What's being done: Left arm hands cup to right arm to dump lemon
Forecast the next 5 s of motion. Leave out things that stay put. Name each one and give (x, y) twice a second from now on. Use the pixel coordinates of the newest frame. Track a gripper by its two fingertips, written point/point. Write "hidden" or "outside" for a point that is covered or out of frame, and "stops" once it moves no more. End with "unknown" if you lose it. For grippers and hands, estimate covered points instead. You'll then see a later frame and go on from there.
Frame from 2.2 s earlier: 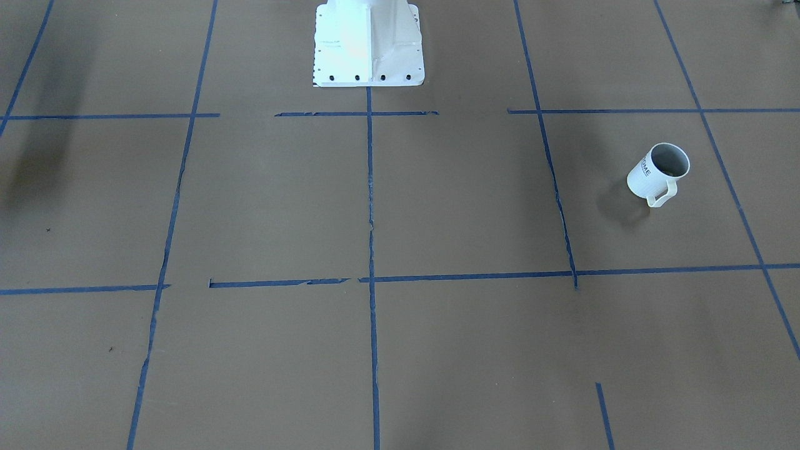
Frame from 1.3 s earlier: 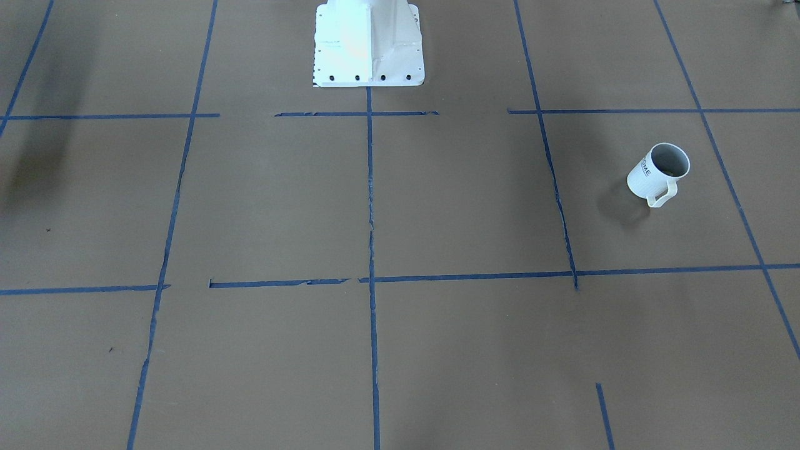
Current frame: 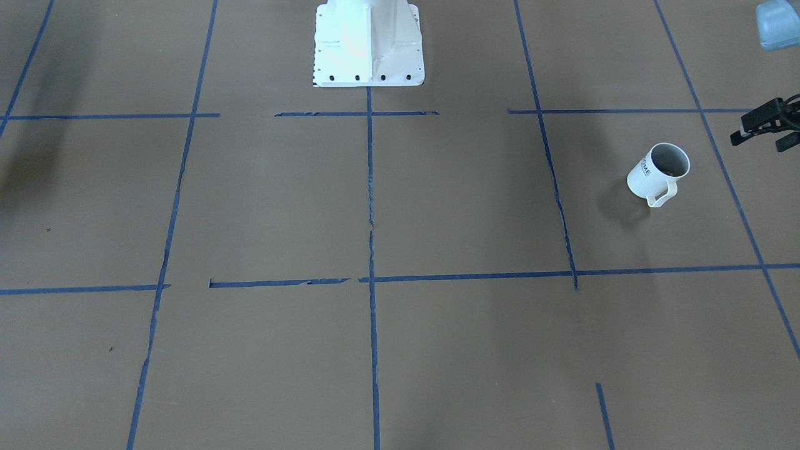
white mug: (658, 174) (658, 174) (652, 176) (633, 182) (611, 188) (543, 180) (482, 178) (431, 186) (399, 176) (376, 156) (353, 137)
yellow lemon: hidden hidden hidden hidden hidden hidden hidden (415, 193) (400, 179) (379, 159) (358, 139)
robot's left gripper: outside/(794, 153) (789, 161)/(740, 157) (755, 167)/(708, 164) (732, 173)/(709, 172) (668, 196)/(666, 196) (567, 186)/(565, 187) (490, 168)/(488, 169) (450, 187)/(448, 188) (411, 163)/(408, 164) (394, 145)/(392, 146) (375, 126)/(373, 127)
robot's right gripper: outside outside outside outside (48, 162)/outside (159, 173)/(110, 198) (263, 158)/(212, 185) (333, 115)/(282, 143) (356, 92)/(304, 115) (360, 92)/(308, 111) (366, 89)/(316, 107)

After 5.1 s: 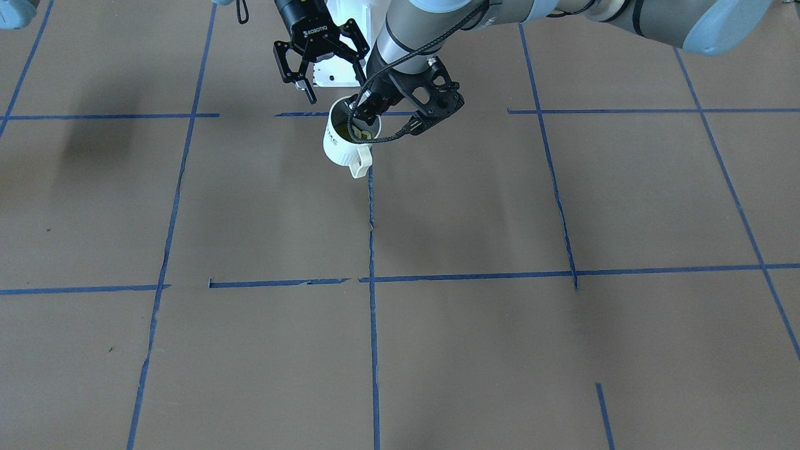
white mug: (350, 135) (348, 125) (346, 116) (344, 106) (344, 100) (344, 98) (342, 97) (304, 108) (248, 116) (166, 121) (84, 126)
yellow lemon: (355, 136) (353, 127) (352, 118) (350, 108) (351, 102) hidden hidden hidden (285, 117) hidden hidden
robot's left gripper: (374, 124)/(372, 125) (368, 109)/(366, 110) (368, 95)/(365, 96) (367, 86)/(365, 87) (366, 81)/(363, 82) (366, 78)/(363, 80) (384, 64)/(352, 77) (416, 47)/(367, 64) (428, 51)/(379, 69) stops
robot's right gripper: (367, 89)/(316, 107) (368, 91)/(318, 108) (367, 94)/(318, 111) (369, 95)/(319, 111) (369, 96)/(320, 113) (368, 99)/(323, 114) (364, 103)/(321, 117) (346, 113)/(303, 124) (251, 135)/(199, 140) (162, 134)/(108, 143) (72, 144)/(29, 154)

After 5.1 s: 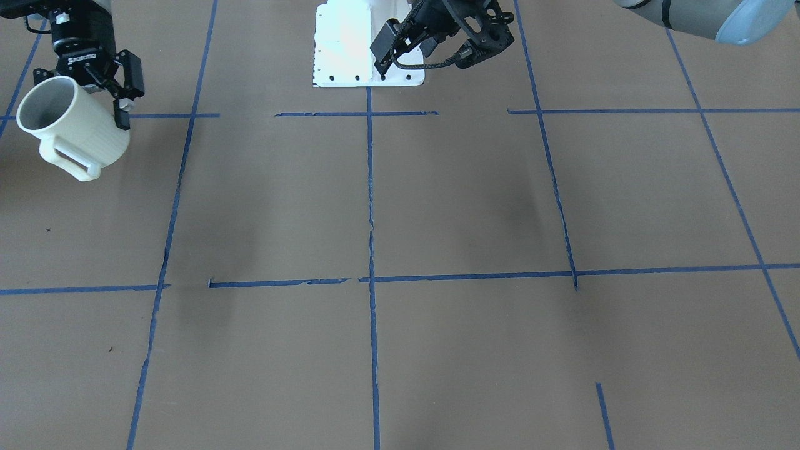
robot's left gripper: (430, 52)/(382, 71) (428, 50)/(379, 68) (426, 48)/(378, 66) (426, 47)/(378, 65) (426, 44)/(378, 61) (430, 48)/(382, 65) (437, 54)/(389, 72) (440, 57)/(393, 75) (440, 56)/(392, 75) (440, 58)/(393, 76) (440, 65)/(392, 84)
robot's right gripper: (59, 148)/(17, 157) outside outside outside outside outside outside outside outside outside outside

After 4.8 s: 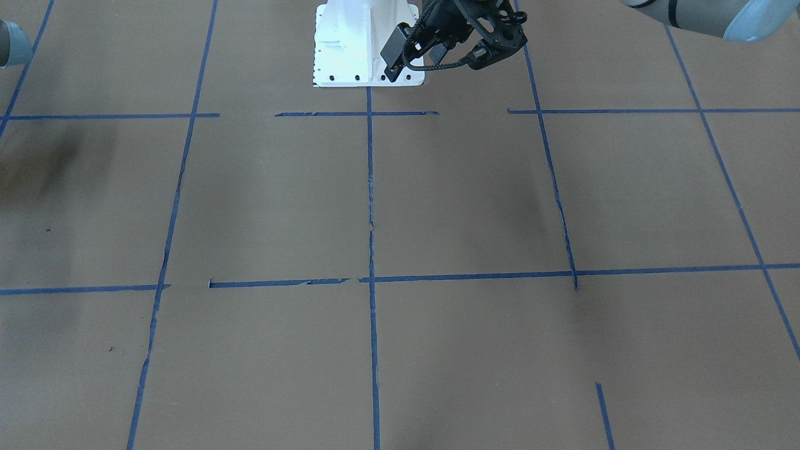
white mug: hidden hidden (235, 207) (263, 195) (301, 178) (330, 165) (331, 164) (334, 155) (349, 142) (444, 114) (514, 135)
robot's left gripper: (440, 61)/(393, 79) (434, 70)/(386, 88) (407, 90)/(357, 109) (384, 112)/(328, 127) (380, 130)/(324, 145) (382, 139)/(332, 155) (363, 150)/(350, 153) (357, 149)/(354, 150) (367, 130)/(365, 131) (480, 106)/(478, 106) (610, 124)/(607, 124)
robot's right gripper: outside (63, 229)/(43, 241) (231, 222)/(190, 237) (332, 192)/(285, 201) (350, 179)/(305, 186) (352, 175)/(306, 182) (354, 173)/(308, 181) (358, 170)/(310, 179) (354, 179)/(303, 186) (338, 195)/(287, 204) (265, 234)/(209, 249)

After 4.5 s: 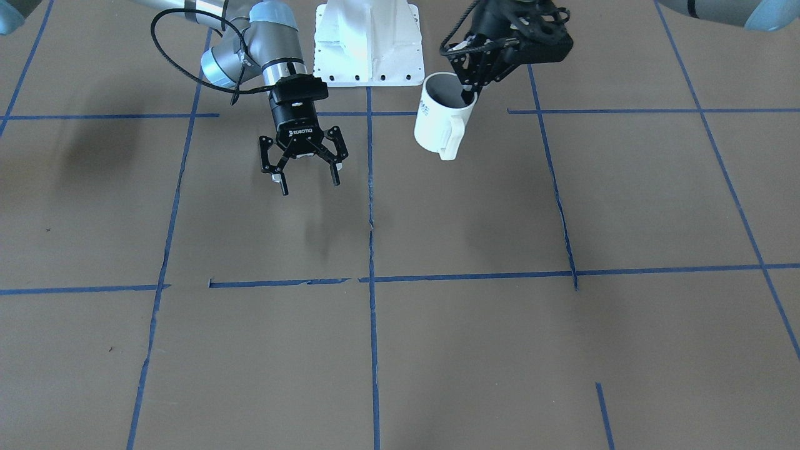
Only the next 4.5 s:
white mug: (444, 114) (514, 135) (584, 157) (655, 178) (660, 181) stops
robot's left gripper: (480, 106)/(478, 106) (610, 124)/(607, 124) (702, 152)/(699, 152) (734, 184)/(732, 184) (731, 184)/(726, 184) (769, 176)/(727, 176) outside outside outside outside
robot's right gripper: (338, 195)/(287, 204) (265, 234)/(209, 249) (103, 244)/(39, 263) outside outside outside outside outside outside outside

